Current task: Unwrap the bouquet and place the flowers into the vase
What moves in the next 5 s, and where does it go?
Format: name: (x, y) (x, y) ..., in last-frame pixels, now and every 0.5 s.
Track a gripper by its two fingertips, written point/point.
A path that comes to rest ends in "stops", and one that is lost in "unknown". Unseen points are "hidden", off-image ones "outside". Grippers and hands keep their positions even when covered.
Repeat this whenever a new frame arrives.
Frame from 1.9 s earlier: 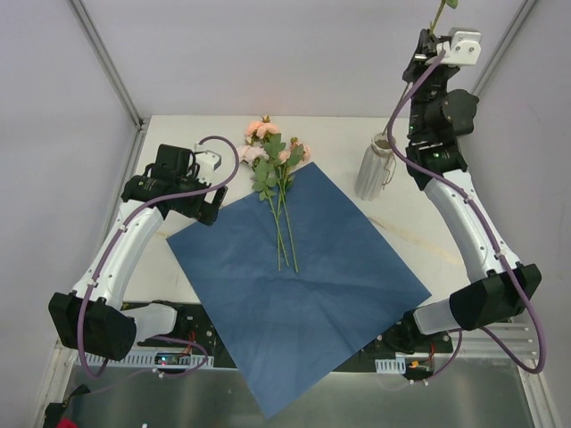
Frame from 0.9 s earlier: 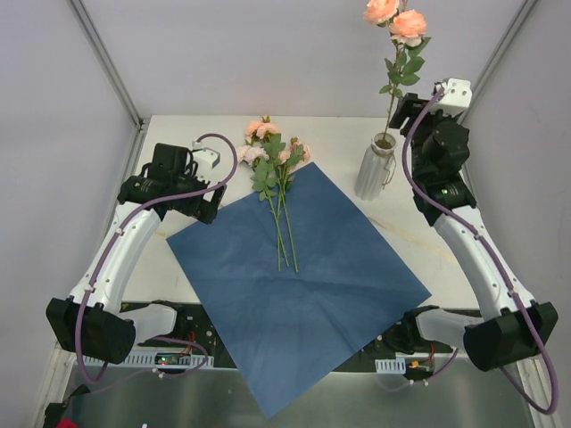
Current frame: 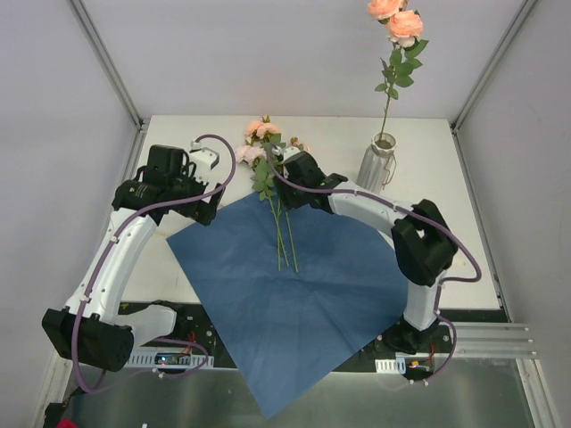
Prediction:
long-stemmed peach rose with bud: (274, 187) (274, 187) (277, 186) (269, 146) (321, 76) (434, 53) (453, 56) (434, 58) (411, 65) (387, 73) (378, 77)
robot's right gripper: (282, 203)/(296, 197) (283, 211)/(292, 207) (284, 208)/(286, 206) (285, 195)/(286, 195) (311, 119)/(312, 118) (434, 60)/(435, 60) (444, 71)/(444, 72) (425, 77)/(426, 77) (382, 103)/(403, 105) (316, 145)/(338, 139) (256, 207)/(267, 197)

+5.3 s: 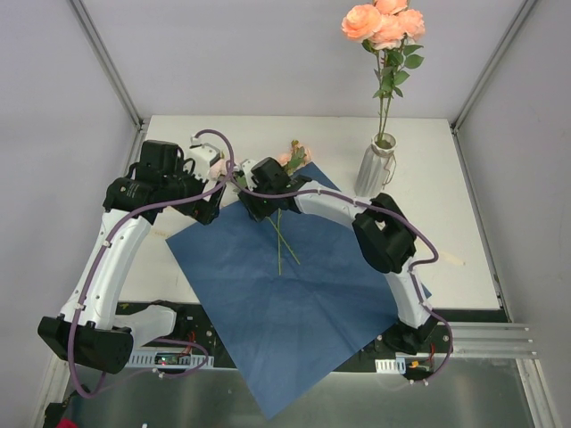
pale pink rose stem: (255, 205) (255, 205) (255, 205) (252, 171) (288, 90) (391, 69) (442, 62) (441, 68) (423, 78) (407, 89) (410, 99)
robot's left gripper: (189, 194)/(218, 212) (190, 197)/(219, 215) (190, 199)/(218, 217) (187, 210)/(216, 228) (185, 210)/(214, 228) (185, 210)/(214, 228) (187, 208)/(216, 226) (188, 204)/(217, 222) (188, 204)/(217, 222) stops
robot's right gripper: (252, 217)/(263, 207) (255, 219)/(266, 210) (259, 212)/(263, 209) (259, 181)/(259, 181) (299, 114)/(299, 113) (409, 69)/(410, 69) (439, 64)/(439, 64) (439, 69)/(440, 69) (430, 69)/(431, 69) (370, 109)/(400, 111) (294, 163)/(325, 154)

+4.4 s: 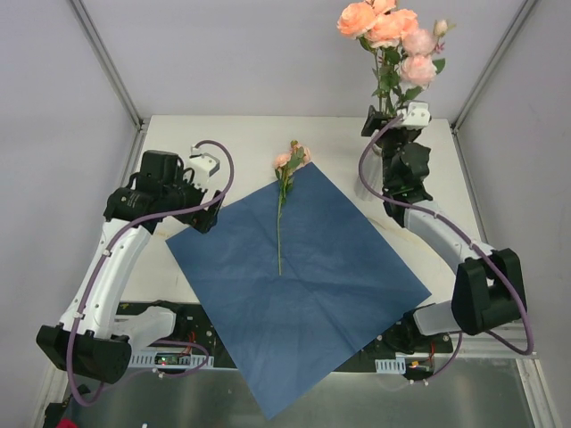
pale pink rose stem: (407, 87) (410, 97) (413, 107) (416, 117) stops
short peach rose stem: (288, 202) (288, 202) (288, 202) (288, 202) (289, 201) (294, 198) (314, 150) (364, 69) (420, 61) (428, 64) (416, 74)
robot's right gripper: (373, 105)/(402, 107) (304, 153)/(335, 145) (275, 191)/(300, 182) (274, 195)/(298, 190) (275, 195)/(294, 193) (288, 195)/(291, 194) (299, 156)/(300, 156) (382, 52)/(383, 52) (417, 52)/(418, 52) (417, 56)/(418, 56) (398, 80)/(400, 80)

